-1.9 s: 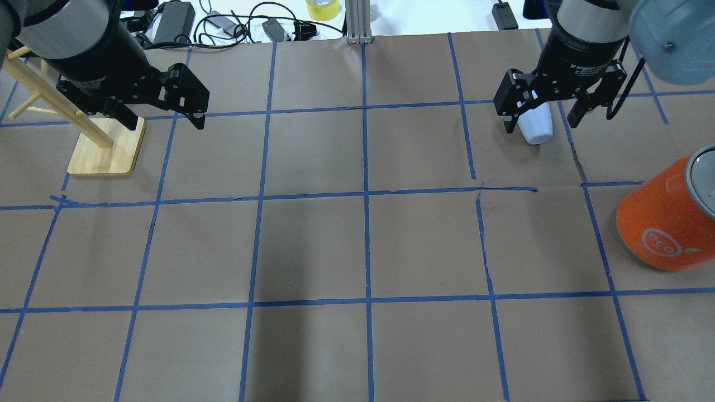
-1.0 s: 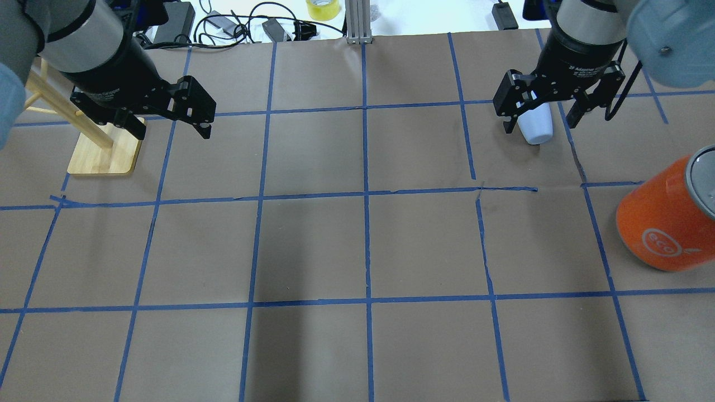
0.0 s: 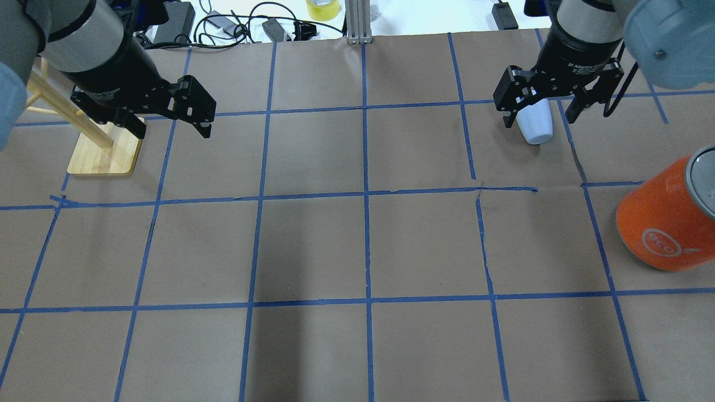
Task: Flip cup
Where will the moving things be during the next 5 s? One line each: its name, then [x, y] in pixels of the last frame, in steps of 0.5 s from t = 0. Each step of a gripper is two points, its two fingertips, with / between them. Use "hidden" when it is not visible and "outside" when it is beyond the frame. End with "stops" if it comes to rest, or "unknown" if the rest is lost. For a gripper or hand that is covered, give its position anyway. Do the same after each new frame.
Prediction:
pale blue cup: [533, 118] [533, 118] [533, 118] [533, 118] [532, 118] [531, 115] [514, 100] [444, 100] [370, 122] [335, 145] [325, 159]
robot's right gripper: [510, 123]/[567, 119] [536, 110]/[587, 111] [523, 111]/[566, 111] [517, 115]/[557, 115] [514, 120]/[552, 118] [514, 121]/[546, 120] [513, 104]/[543, 95] [429, 110]/[451, 88] [358, 146]/[366, 117] [327, 169]/[329, 140] [320, 181]/[322, 153]

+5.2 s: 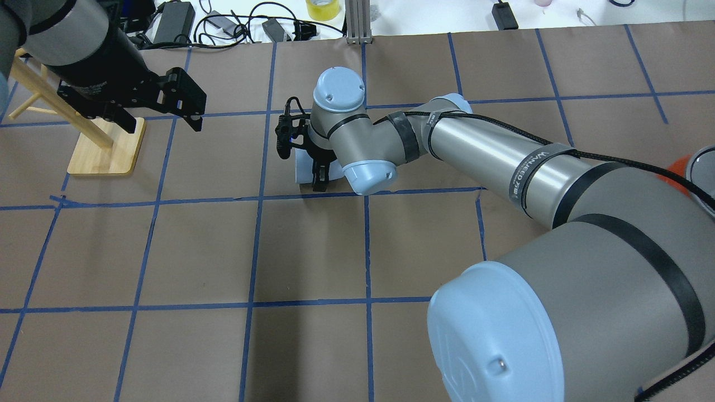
robot's left gripper: [136, 129]/[196, 126] [129, 126]/[189, 122] [135, 131]/[194, 122] [161, 145]/[214, 129] [212, 153]/[254, 135] [231, 162]/[265, 144] [257, 156]/[285, 136] [282, 169]/[303, 149] [291, 172]/[310, 152] [299, 168]/[315, 147] [309, 162]/[317, 152]
robot's right gripper: [318, 185]/[319, 156] [314, 178]/[316, 144] [336, 153]/[349, 117] [424, 129]/[456, 101] [483, 130]/[528, 110] [516, 139]/[574, 127] [533, 117]/[592, 116] [529, 116]/[588, 116] [514, 125]/[573, 126] [512, 131]/[570, 133] [511, 139]/[568, 140]

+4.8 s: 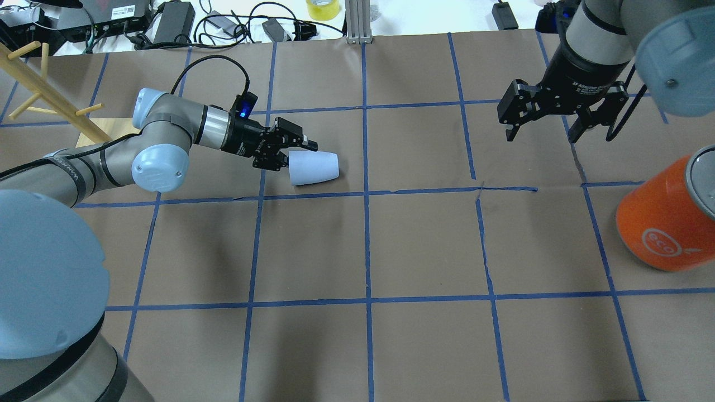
pale blue cup: [313, 168] [315, 164] [304, 154] [262, 147] [219, 139] [211, 139] stops
robot's left gripper: [305, 165]/[317, 149] [313, 158]/[314, 156] [307, 143]/[308, 141] [268, 136]/[269, 135] [232, 134]/[234, 134] [222, 139]/[224, 139] [215, 138]/[226, 139] [190, 125]/[228, 128] [172, 118]/[221, 117] [175, 129]/[233, 127] [162, 136]/[223, 131]

